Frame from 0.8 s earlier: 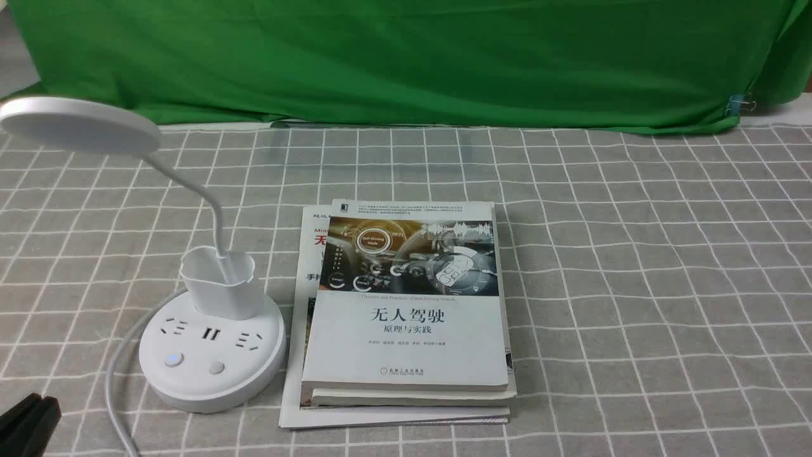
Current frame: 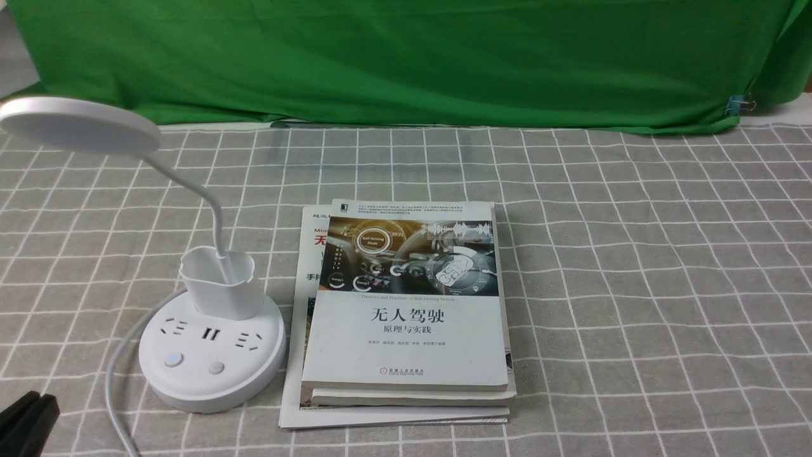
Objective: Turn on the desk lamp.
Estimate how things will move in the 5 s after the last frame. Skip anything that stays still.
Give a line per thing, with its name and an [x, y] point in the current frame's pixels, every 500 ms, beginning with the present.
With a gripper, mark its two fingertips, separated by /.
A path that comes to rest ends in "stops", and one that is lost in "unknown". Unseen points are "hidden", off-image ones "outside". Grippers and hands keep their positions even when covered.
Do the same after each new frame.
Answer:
robot's left gripper: [41, 405]/[43, 406] [35, 386]/[37, 387] outside [9, 297]/[12, 297] [134, 343]/[136, 343] [207, 362]/[209, 363] [221, 356]/[222, 357] [223, 361]/[224, 361] [238, 355]/[239, 355] [217, 335]/[219, 336] [139, 341]/[141, 341]

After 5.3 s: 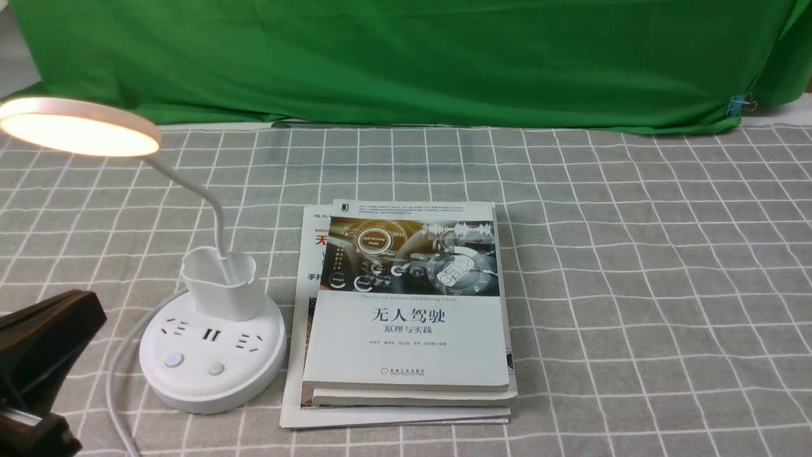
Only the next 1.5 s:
robot's left gripper: [90, 308]/[93, 309] [85, 312]/[87, 313] [15, 389]/[18, 390] [22, 406]/[25, 407]

